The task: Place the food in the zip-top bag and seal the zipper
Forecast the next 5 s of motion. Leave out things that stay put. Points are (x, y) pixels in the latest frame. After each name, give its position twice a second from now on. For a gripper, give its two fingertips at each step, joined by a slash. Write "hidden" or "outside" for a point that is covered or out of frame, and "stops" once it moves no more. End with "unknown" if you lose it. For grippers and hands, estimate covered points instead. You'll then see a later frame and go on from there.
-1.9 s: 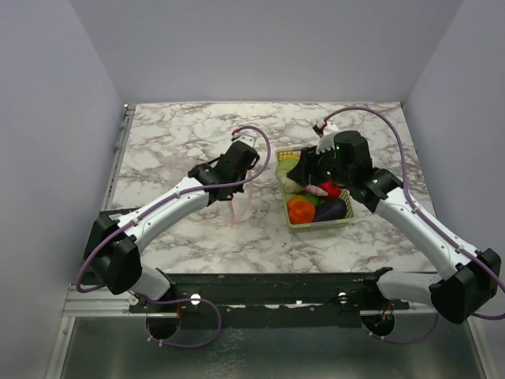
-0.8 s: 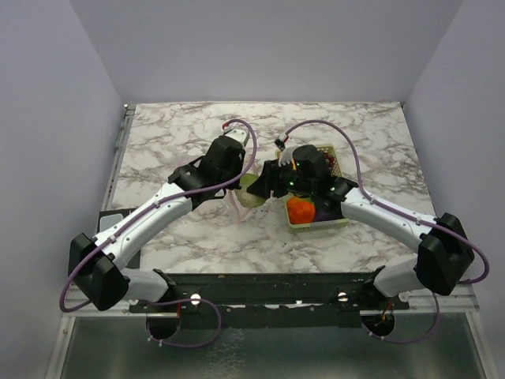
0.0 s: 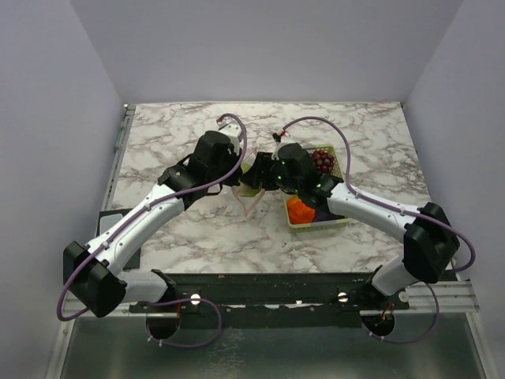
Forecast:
clear zip-top bag: (227, 182) (227, 181) (225, 182) (224, 182) (224, 182) (225, 180) (232, 177) (233, 180) (223, 177) (216, 174) (222, 178)
pale green cabbage: (249, 182) (251, 182) (219, 186) (210, 182) (204, 180) (207, 181) (228, 188) (237, 202) (219, 197) (199, 189) (198, 185)
robot's left gripper: (243, 172)/(243, 172) (240, 170)/(240, 170) (238, 171)/(238, 171) (237, 169)/(237, 169) (237, 168)/(237, 168) (235, 167)/(235, 167) (217, 150)/(217, 150) (204, 145)/(204, 145) (202, 132)/(202, 132) (201, 140)/(201, 140) (220, 163)/(220, 163)
robot's right gripper: (243, 178)/(256, 177) (242, 176)/(262, 176) (245, 173)/(265, 172) (249, 180)/(268, 179) (250, 189)/(265, 190) (248, 179)/(248, 179) (255, 168)/(255, 168) (257, 162)/(257, 162) (245, 159)/(245, 159) (236, 158)/(236, 158) (259, 179)/(259, 179)

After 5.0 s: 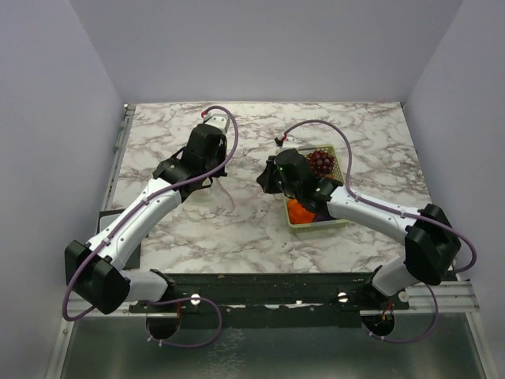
small orange pumpkin: (301, 211) (301, 211) (301, 211) (301, 211) (301, 211) (301, 211) (301, 211) (300, 208) (291, 188) (274, 171) (261, 168)
robot's right gripper: (260, 178)/(260, 178) (260, 177)/(265, 177) (268, 176)/(284, 174) (288, 190)/(314, 187) (290, 208)/(317, 204) (291, 213)/(318, 209) (292, 214)/(316, 211) (296, 210)/(318, 207) (286, 187)/(308, 183) (267, 173)/(287, 167) (254, 171)/(273, 164)

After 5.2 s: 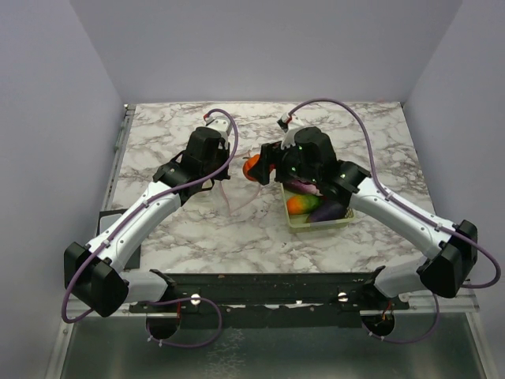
small orange pumpkin: (257, 168) (249, 174) (241, 180) (239, 182) (215, 189) stops
robot's right gripper: (250, 172)/(270, 165) (236, 176)/(255, 169) (235, 183)/(254, 176) (232, 185)/(252, 179) (230, 182)/(255, 175) (248, 177)/(275, 170) (274, 184)/(302, 177) (289, 188)/(317, 182) (307, 185)/(332, 182) (318, 184)/(339, 183) (315, 180)/(335, 180)

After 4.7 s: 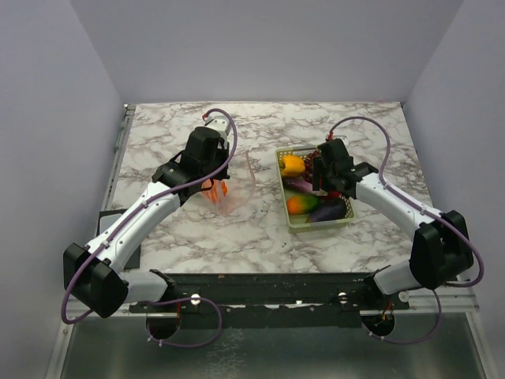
red tomato: (329, 188) (329, 188) (329, 188) (329, 187) (321, 172) (298, 168) (267, 180) (248, 189) (243, 184) (241, 177) (237, 181)
robot's right gripper: (318, 184)/(339, 184) (316, 181)/(335, 181) (318, 183)/(336, 183) (324, 180)/(334, 181) (318, 165)/(329, 165) (297, 161)/(306, 160) (264, 178)/(272, 174) (245, 186)/(252, 182) (240, 182)/(248, 178) (237, 173)/(246, 170) (235, 172)/(245, 170)

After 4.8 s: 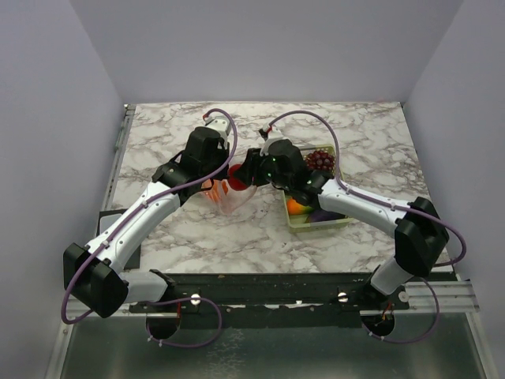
clear zip-top bag: (224, 182) (225, 182) (226, 182) (226, 182) (226, 182) (226, 181) (227, 179) (234, 177) (250, 185) (254, 188) (257, 181)
pale green cabbage: hidden hidden hidden hidden hidden hidden hidden (221, 191) (255, 207) (267, 219) (271, 204)
small orange pumpkin: (215, 189) (214, 188) (213, 187) (213, 187) (213, 187) (213, 187) (219, 187) (238, 190) (265, 199) (267, 197) (267, 182)
red tomato: (240, 178) (232, 186) (224, 194) (224, 194) (224, 194) (225, 194) (228, 194) (237, 195) (245, 199) (244, 202) (249, 191)
robot's left gripper: (228, 165)/(228, 165) (228, 165)/(228, 165) (228, 165)/(228, 165) (228, 165)/(228, 165) (228, 165)/(228, 165) (228, 165)/(228, 165) (225, 162)/(225, 162) (225, 166)/(225, 166) (232, 167)/(232, 167) (233, 171)/(233, 171) (241, 160)/(241, 160)
robot's right gripper: (236, 173)/(245, 171) (229, 168)/(248, 166) (234, 166)/(252, 165) (247, 184)/(265, 184) (246, 194)/(260, 196) (250, 192)/(250, 192) (252, 187)/(252, 187) (257, 185)/(257, 185) (262, 171)/(262, 171) (266, 177)/(266, 177) (273, 164)/(273, 164)

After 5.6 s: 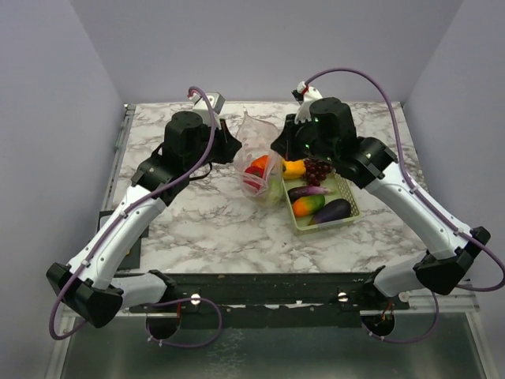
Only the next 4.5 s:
clear zip-top bag: (260, 160) (244, 157) (227, 155) (217, 162) (222, 171) stops
pale green cabbage: (268, 192) (245, 189) (221, 186) (200, 181) stops
small orange pumpkin: (262, 167) (243, 165) (222, 163) (212, 165) (218, 167) (219, 163) (220, 161) stops
red tomato: (254, 178) (238, 177) (221, 176) (211, 179) (220, 182) (225, 178) (224, 179) (224, 179) (226, 176) (227, 174)
robot's left gripper: (240, 143)/(240, 143) (229, 145)/(229, 145) (214, 132)/(214, 132) (218, 139)/(218, 139) (230, 149)/(230, 149) stops
robot's right gripper: (273, 145)/(273, 145) (268, 151)/(268, 151) (249, 150)/(249, 150) (240, 162)/(240, 162) (257, 181)/(257, 181) (263, 177)/(274, 177) (282, 165)/(300, 163) (298, 174)/(320, 171) (305, 185)/(331, 182) (307, 197)/(333, 195)

